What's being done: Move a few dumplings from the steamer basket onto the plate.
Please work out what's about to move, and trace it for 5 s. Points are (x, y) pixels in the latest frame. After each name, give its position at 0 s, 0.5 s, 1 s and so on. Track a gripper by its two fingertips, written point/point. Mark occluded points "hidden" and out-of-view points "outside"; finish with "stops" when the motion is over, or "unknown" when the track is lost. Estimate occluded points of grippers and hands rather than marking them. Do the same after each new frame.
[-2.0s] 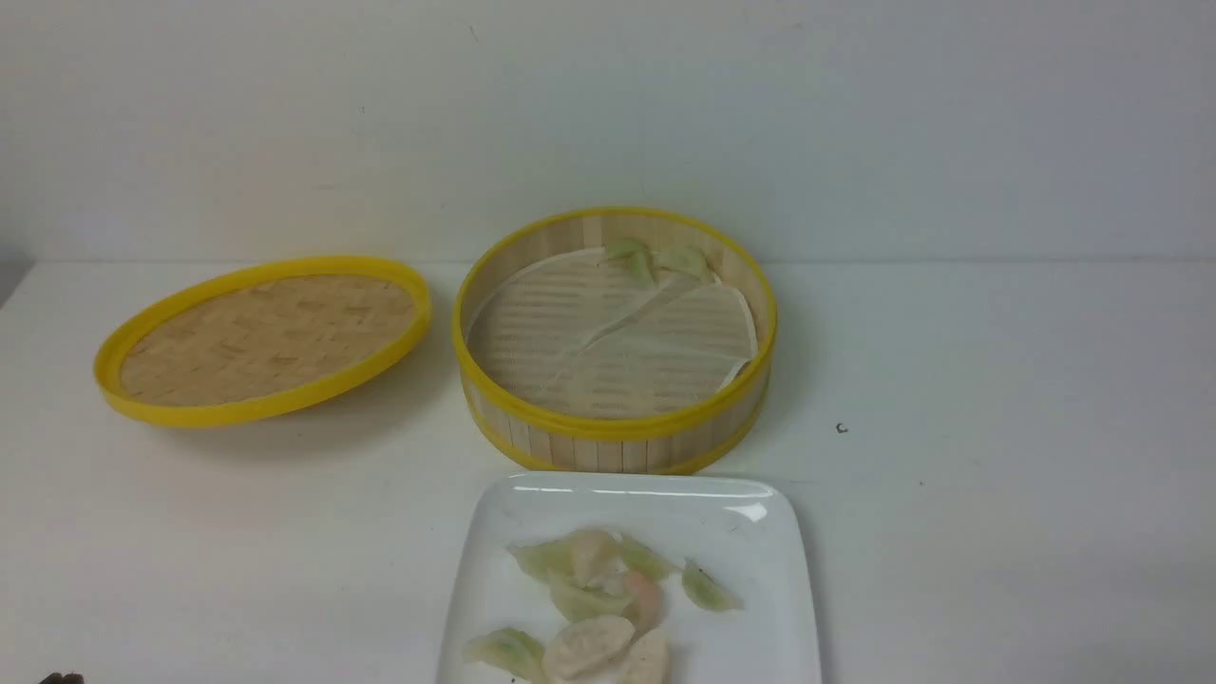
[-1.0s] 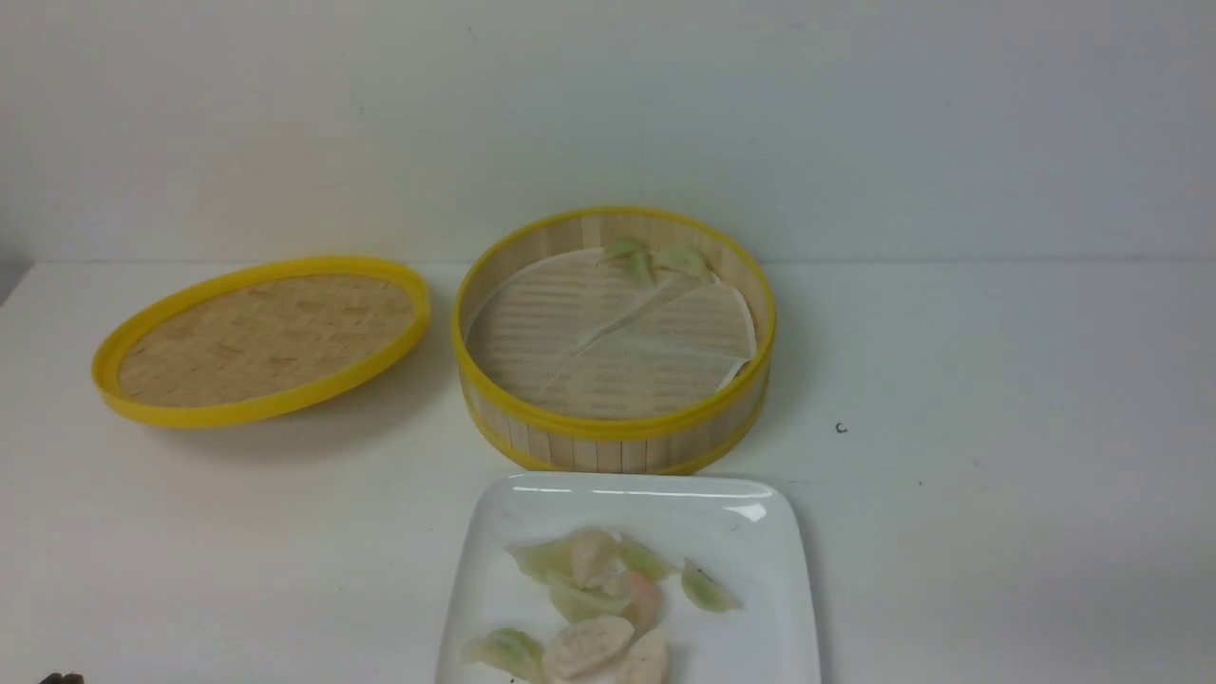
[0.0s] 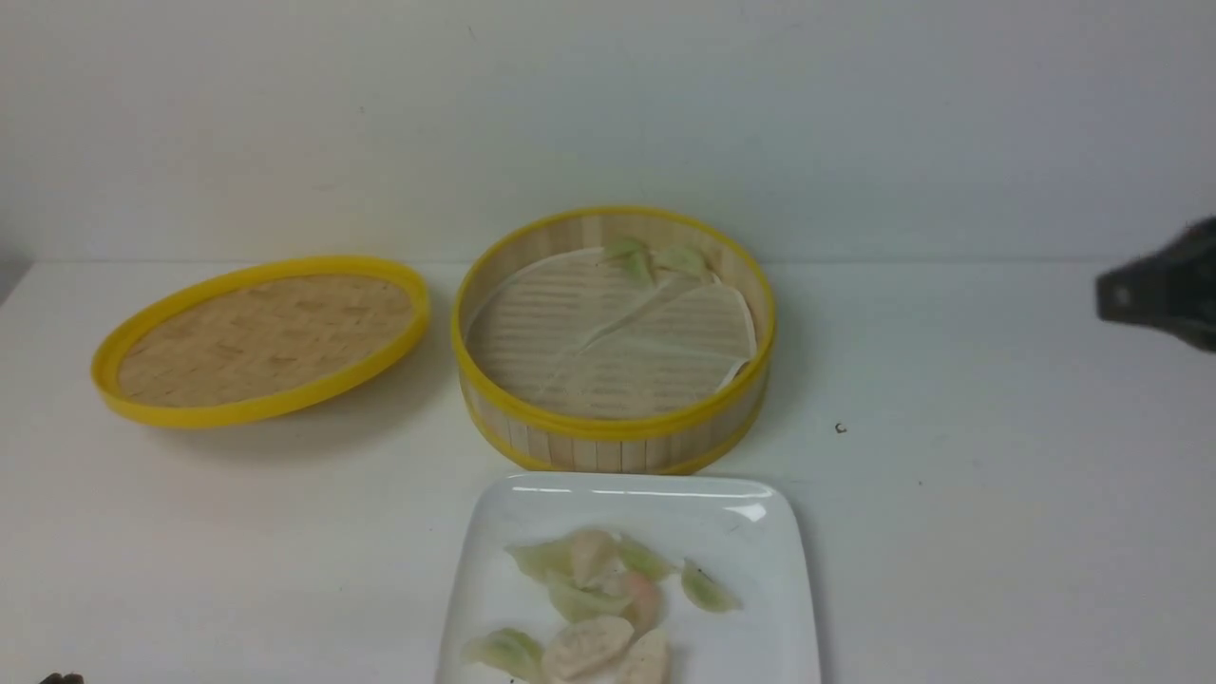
pale green dumpling: (684, 260) (684, 260) (684, 260) (687, 263) (689, 265) (692, 268) (640, 253) (665, 451) (685, 611) stops
robot's right gripper: (1117, 299)/(1117, 299) (756, 241)/(757, 240) (671, 240)/(683, 234) (689, 280)/(726, 262) (674, 283)/(708, 266) (713, 265)/(731, 255) (661, 259)/(681, 249) (685, 592)/(704, 576) (616, 361)/(678, 317) (620, 244)/(678, 215) (655, 260)/(709, 228)

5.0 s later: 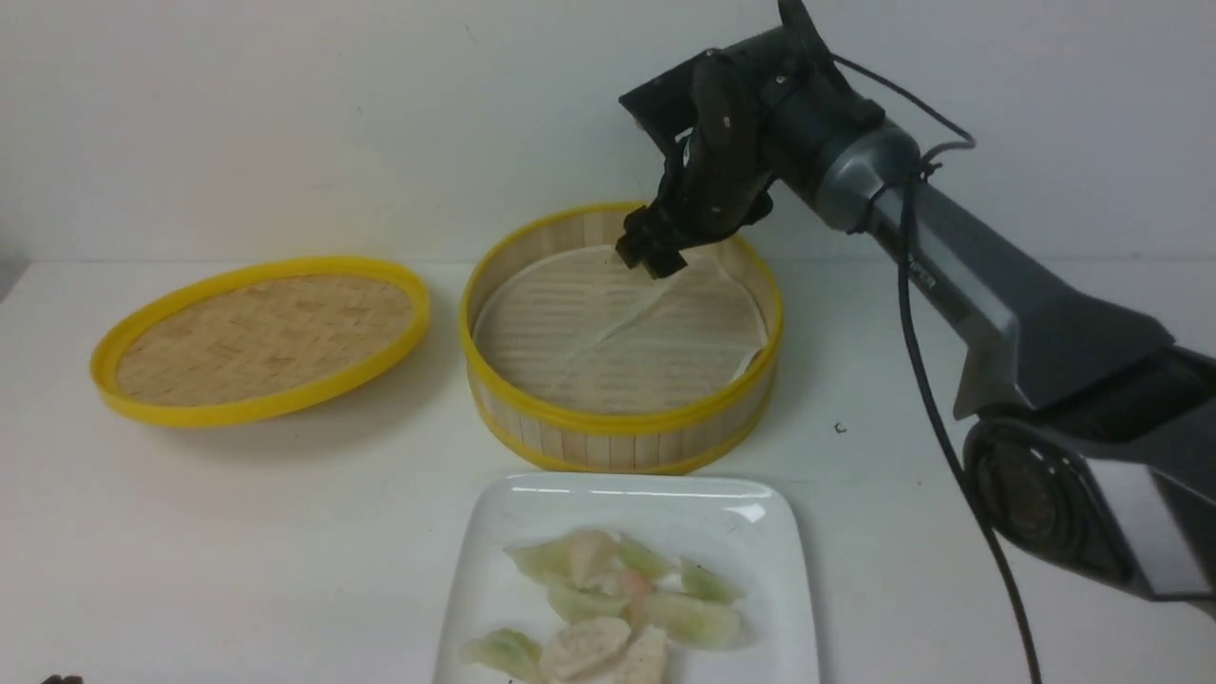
bamboo steamer basket: (621, 336) (621, 336) (651, 337) (695, 338) stops
green dumpling: hidden (642, 260) (666, 261) (701, 262) (701, 262) (701, 265) (698, 233) (719, 246) (753, 541) (762, 622) (762, 627)
green dumpling: hidden (633, 247) (654, 247) (686, 247) stops
robot's right gripper: (655, 260)/(709, 228) (757, 199)/(757, 199) (779, 306)/(779, 306) (760, 243)/(763, 242) (688, 262)/(725, 246) (693, 268)/(704, 261) (701, 239)/(708, 234) (722, 228)/(726, 226) (744, 557)/(750, 552) (683, 298)/(733, 267) (686, 229)/(729, 206)

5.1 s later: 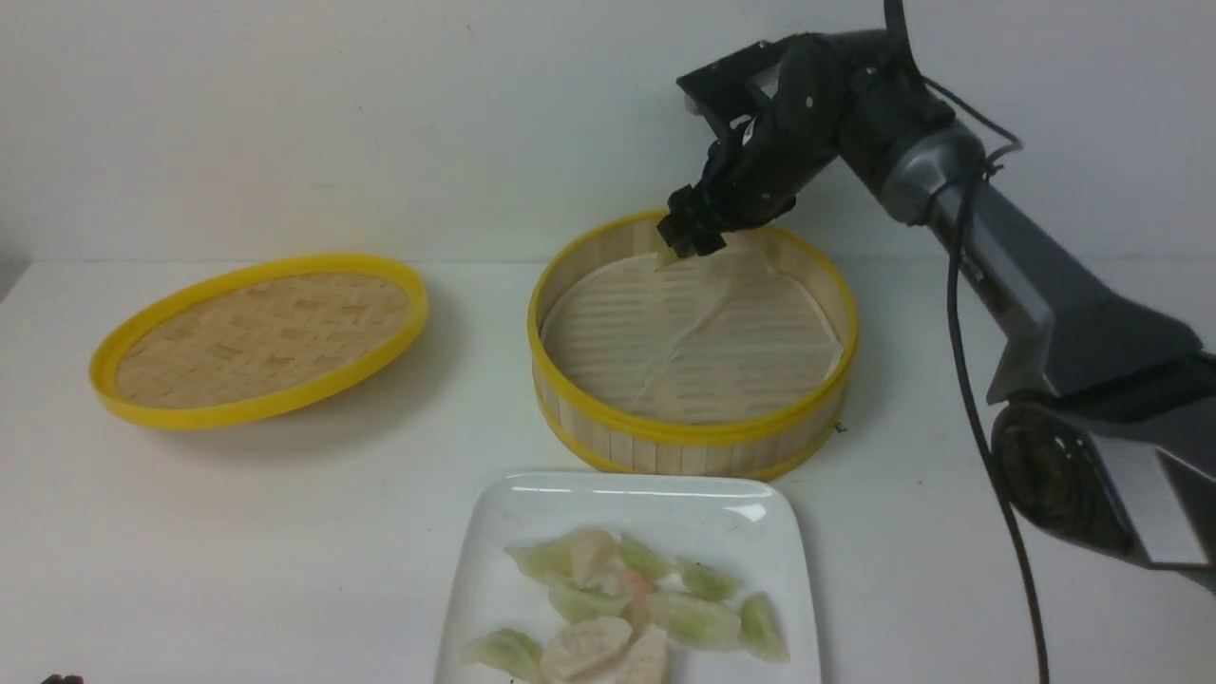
robot's right gripper: (678, 244)/(720, 222) (653, 256)/(690, 231) (662, 259)/(682, 246) (675, 233)/(676, 233) (648, 235)/(674, 215) (724, 108)/(725, 107) (939, 250)/(939, 250) outside outside outside outside

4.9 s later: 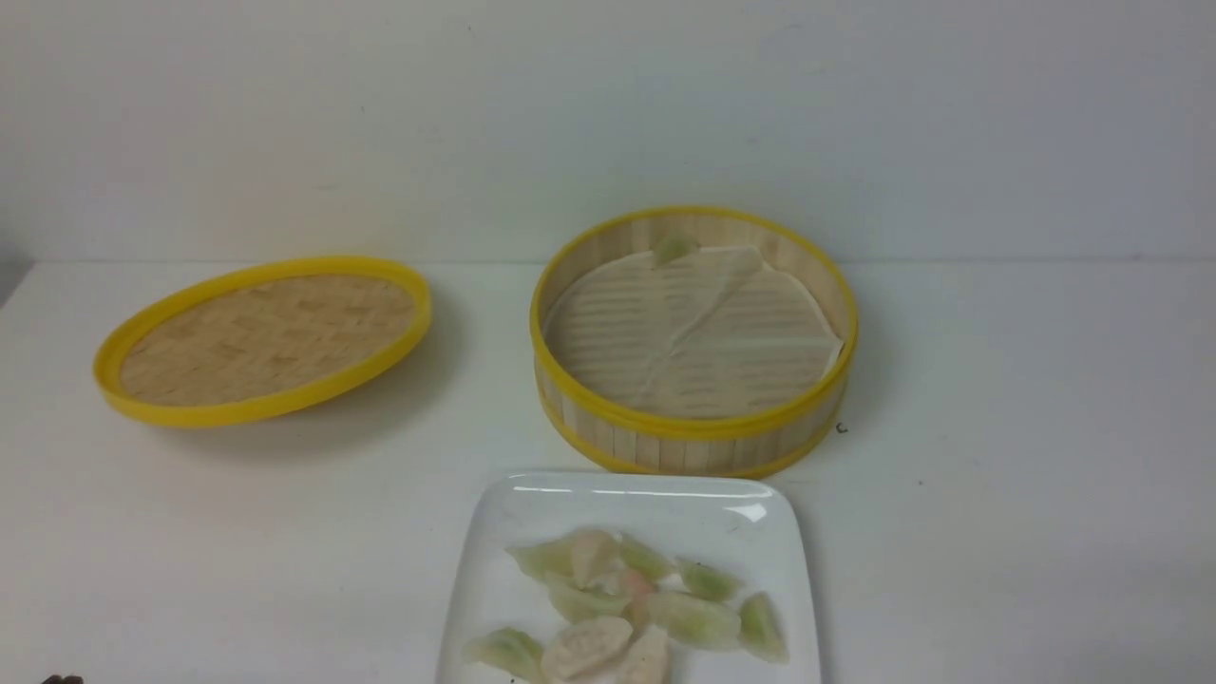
bamboo steamer basket: (693, 340) (693, 340) (693, 340) (693, 340) (693, 340) (693, 340) (691, 340) (685, 340) (657, 340) (616, 340) (614, 339)
green dumpling: (673, 249) (673, 249) (673, 249) (673, 249) (673, 249) (673, 249) (670, 249) (662, 249) (631, 248) (583, 247) hidden
robot's left gripper: outside outside (13, 588)/(13, 588) (67, 323)/(67, 323) (534, 292)/(534, 292) (652, 266)/(652, 266) (660, 217)/(661, 217) (611, 313)/(611, 313) (515, 361)/(515, 361) (574, 231)/(574, 231) (570, 240)/(598, 255)

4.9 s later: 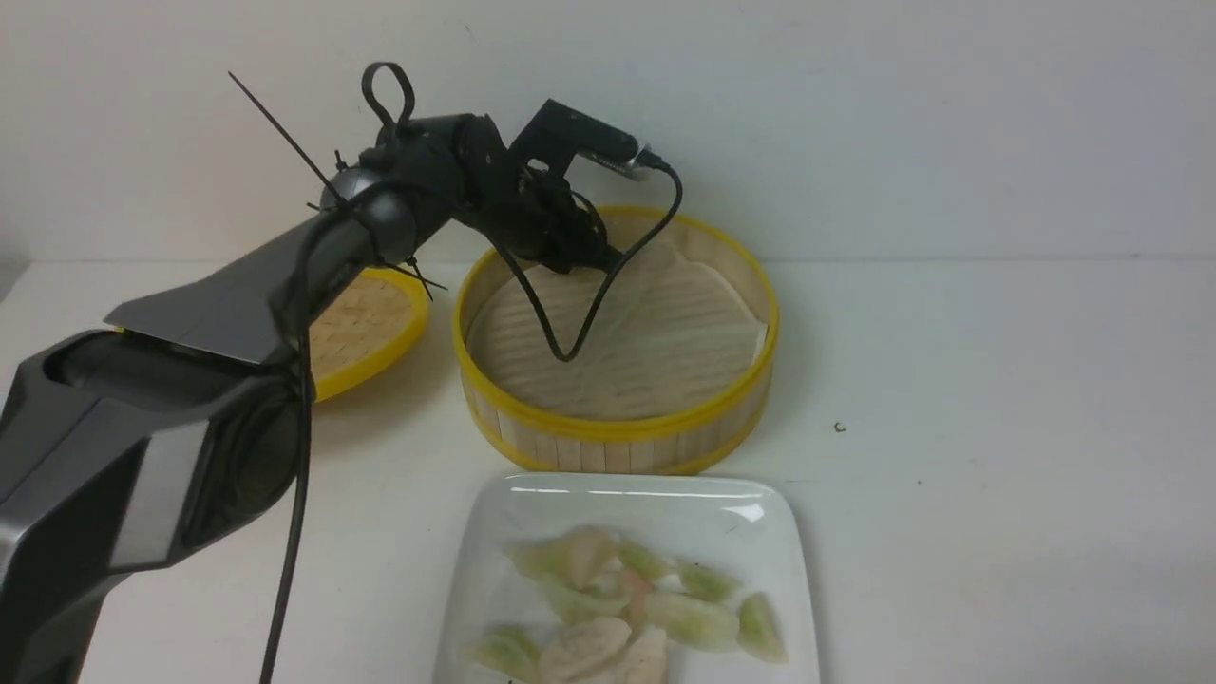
green dumpling: hidden hidden hidden (559, 184) hidden hidden (597, 557) stops
robot's left gripper: (574, 241)/(592, 250) (574, 248)/(604, 262) (582, 226)/(592, 231) (544, 181)/(556, 187) (575, 531)/(586, 541) (615, 552)/(661, 593) (570, 311)/(570, 311) (219, 399)/(219, 399) (166, 472)/(166, 472) (116, 560)/(116, 560) outside

